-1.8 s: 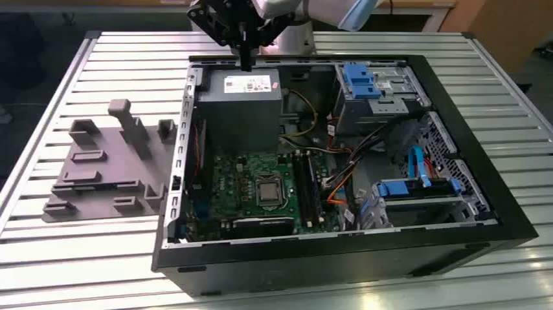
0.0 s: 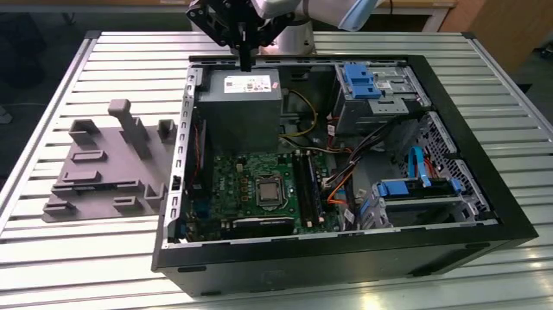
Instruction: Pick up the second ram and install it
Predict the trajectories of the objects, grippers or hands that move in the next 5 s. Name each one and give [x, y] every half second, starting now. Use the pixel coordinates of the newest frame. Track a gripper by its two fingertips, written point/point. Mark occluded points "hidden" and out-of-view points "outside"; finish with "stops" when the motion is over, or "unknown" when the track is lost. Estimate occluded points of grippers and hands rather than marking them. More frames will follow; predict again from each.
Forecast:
gripper: [248, 73]/[248, 73] [245, 73]/[244, 73] [241, 74]/[241, 73] [238, 74]/[237, 74] [235, 74]/[234, 74] [232, 74]/[232, 74] [228, 74]/[227, 74] [223, 74]/[222, 74] [218, 74]/[217, 74] [212, 75]/[212, 75] [208, 75]/[208, 75]

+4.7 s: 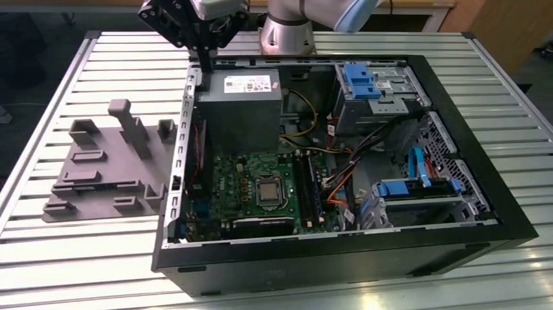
gripper: [211, 75]/[210, 75] [206, 75]/[206, 75] [202, 75]/[202, 75] [196, 75]/[196, 75] [191, 76]/[190, 76] [187, 76]/[186, 76] [183, 76]/[182, 76] [178, 76]/[178, 76] [174, 76]/[174, 76] [170, 76]/[170, 76] [166, 77]/[166, 77]

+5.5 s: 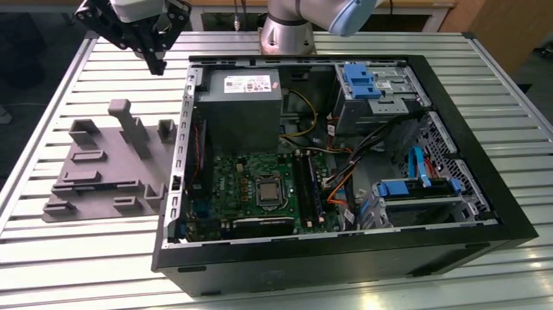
gripper: [162, 77]/[162, 77] [159, 77]/[158, 77] [155, 77]/[155, 77] [152, 77]/[151, 77] [148, 77]/[147, 77] [144, 77]/[143, 77] [141, 78]/[140, 78] [138, 78]/[138, 78] stops

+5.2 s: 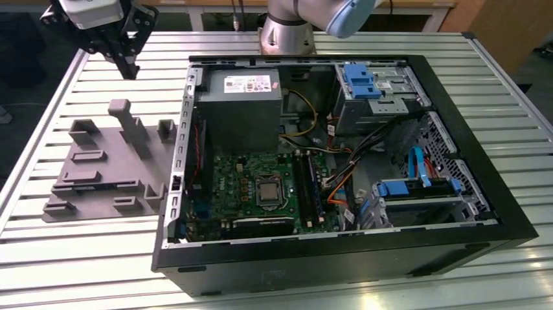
gripper: [135, 81]/[135, 81] [133, 82]/[133, 82] [132, 83]/[131, 83] [130, 84]/[129, 84] [128, 86]/[127, 86] [125, 87]/[124, 87] [122, 88]/[121, 88] [119, 89]/[119, 89] [116, 91]/[116, 91] [113, 92]/[113, 92] [110, 93]/[110, 93]

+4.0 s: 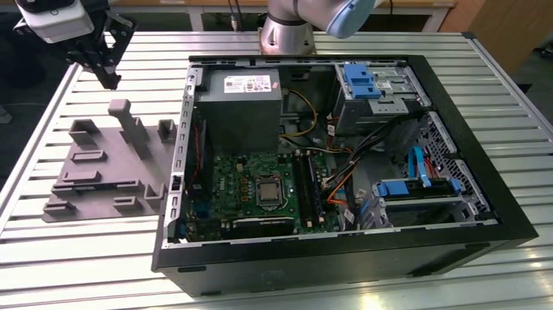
gripper: [116, 91]/[116, 91] [113, 92]/[113, 92] [110, 93]/[110, 93] [107, 94]/[107, 94] [104, 96]/[104, 96] [102, 97]/[101, 97] [99, 99]/[99, 99] [97, 100]/[96, 100] [94, 101]/[94, 101] [92, 102]/[92, 102] [90, 103]/[89, 103]

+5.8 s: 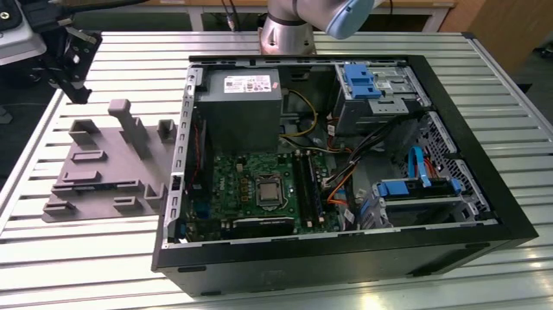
gripper: [87, 105]/[87, 105] [86, 106]/[86, 106] [85, 107]/[85, 107] [84, 108]/[84, 108] [82, 109]/[82, 109] [80, 109]/[79, 109] [78, 110]/[77, 110] [76, 111]/[75, 111] [74, 112]/[73, 112] stops

